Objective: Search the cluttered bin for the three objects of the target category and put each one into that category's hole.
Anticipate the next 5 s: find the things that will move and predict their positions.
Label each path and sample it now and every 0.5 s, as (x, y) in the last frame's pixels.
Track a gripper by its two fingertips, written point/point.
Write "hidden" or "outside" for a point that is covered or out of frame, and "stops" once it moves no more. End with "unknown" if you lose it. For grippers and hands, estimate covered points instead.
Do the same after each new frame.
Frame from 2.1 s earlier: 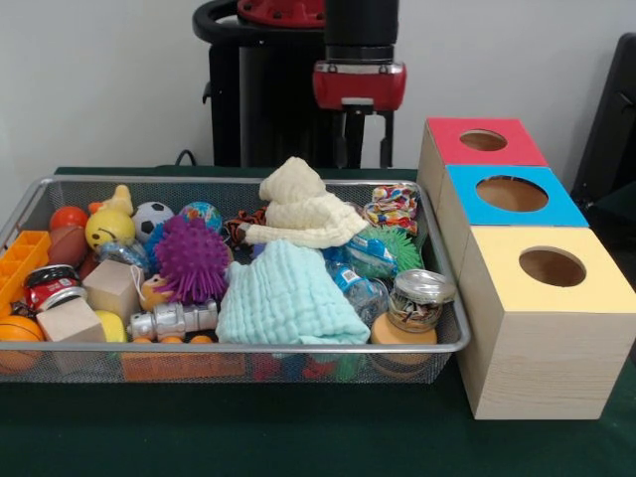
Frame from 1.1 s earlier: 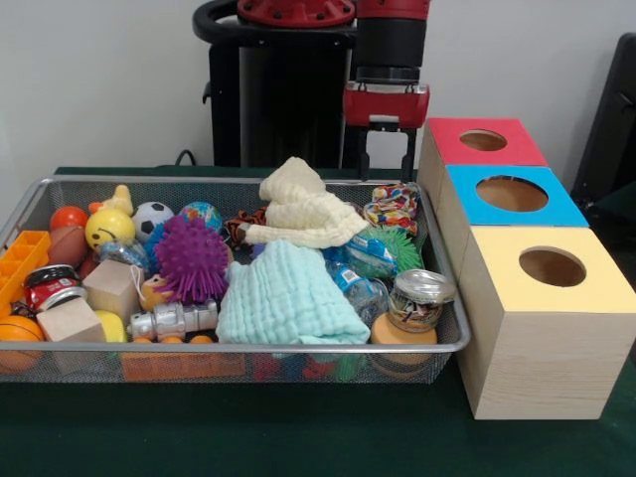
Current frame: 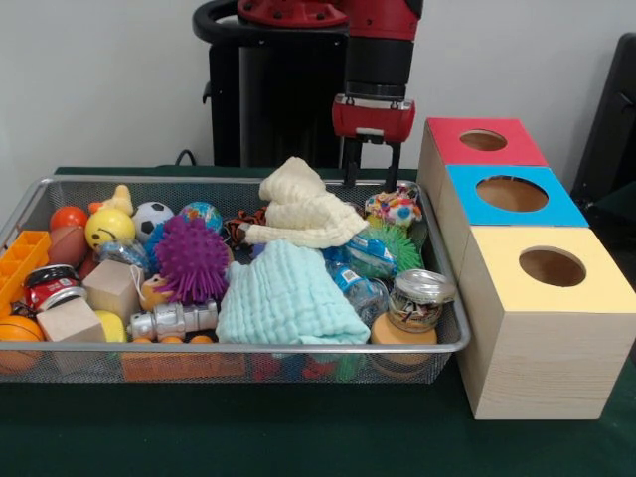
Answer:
multicolored candy wrapper: (394, 207) (392, 202) (390, 212) (394, 212) (403, 213) (406, 213) stops
gripper: (380, 189)/(350, 185) (377, 200)/(348, 197) (375, 204)/(346, 200) (374, 203)/(345, 199) (362, 183)/(332, 177) (360, 185)/(330, 179) (364, 186)/(334, 180) (383, 183)/(351, 176) (401, 183)/(369, 176) (400, 184)/(369, 177) (422, 200)/(391, 193)

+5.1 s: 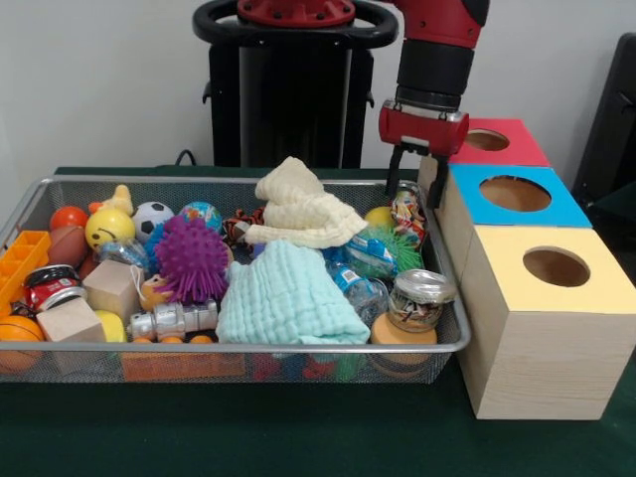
multicolored candy wrapper: (407, 218) (405, 218) (406, 220) (406, 223) (405, 212) (401, 179) (401, 162) (455, 161) (536, 164) (531, 199) (501, 250)
gripper: (420, 207)/(389, 199) (409, 217)/(378, 208) (396, 213)/(390, 212) (393, 213)/(393, 213) (392, 204)/(392, 204) (384, 161)/(384, 161) (382, 147)/(382, 147) (454, 141)/(454, 141) (524, 145)/(524, 145) (511, 184)/(511, 184) (471, 246)/(471, 246)

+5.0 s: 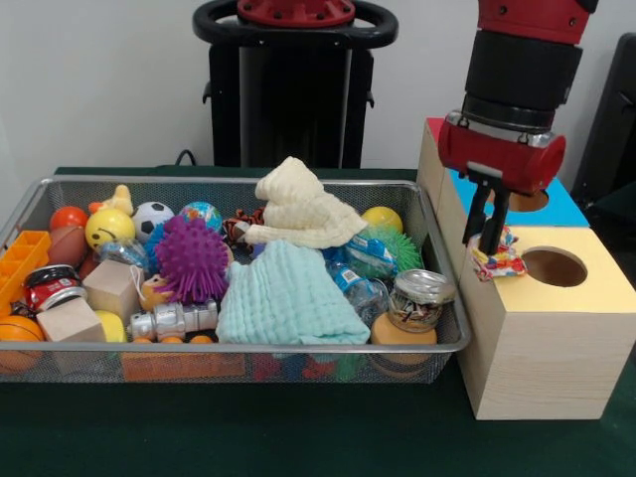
multicolored candy wrapper: (498, 255) (523, 257) (555, 258) (564, 263) (548, 278) hidden hidden hidden hidden hidden hidden
gripper: (471, 246)/(471, 246) (501, 244)/(501, 244) (548, 243)/(548, 243) (541, 253)/(541, 253) (524, 279)/(524, 279) (521, 321)/(502, 313) (531, 325)/(501, 313) (529, 325)/(500, 313) (545, 281)/(517, 270) (547, 195)/(547, 195) (538, 173)/(538, 173)

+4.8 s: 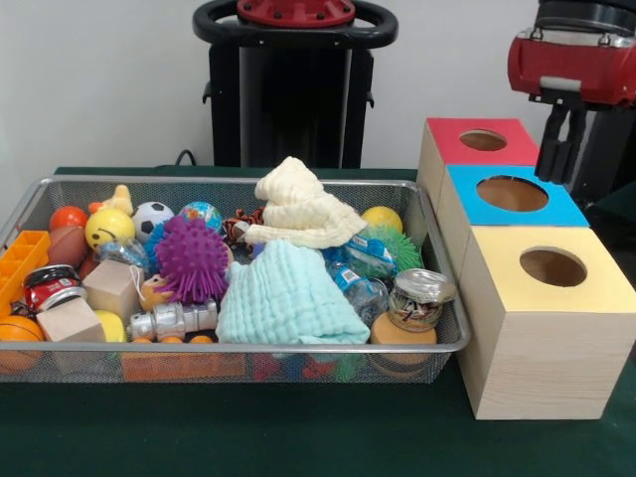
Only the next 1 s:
gripper: (543, 178)/(543, 178) (524, 167)/(524, 167) (368, 179)/(368, 179)

